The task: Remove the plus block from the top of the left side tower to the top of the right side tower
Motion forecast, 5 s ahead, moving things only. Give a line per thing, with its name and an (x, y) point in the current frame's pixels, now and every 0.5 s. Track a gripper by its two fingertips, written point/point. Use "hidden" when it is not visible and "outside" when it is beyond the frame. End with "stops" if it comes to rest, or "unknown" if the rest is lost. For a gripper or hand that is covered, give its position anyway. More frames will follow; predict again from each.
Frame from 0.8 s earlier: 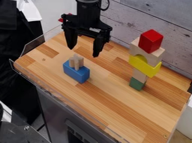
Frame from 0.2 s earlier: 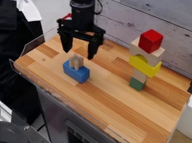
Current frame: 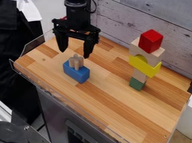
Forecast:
wooden plus block: (76, 62) (76, 62) (76, 62) (75, 55) (100, 18) (131, 1) (142, 7) (151, 22) (154, 27) stops
black robot gripper: (63, 52)/(86, 58) (62, 63)/(84, 69) (65, 69)/(80, 73) (66, 64)/(78, 67) (90, 27)/(104, 31) (119, 8)/(134, 13) (129, 19)/(144, 26) (138, 32)/(152, 39) (141, 37)/(154, 44) (138, 35)/(152, 43) (135, 34)/(151, 42)

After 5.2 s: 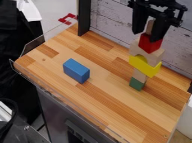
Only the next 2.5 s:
black robot gripper: (135, 34)/(152, 42) (130, 17)/(156, 27) outside (68, 29)/(92, 36) (65, 56)/(88, 64) (67, 56)/(90, 63)

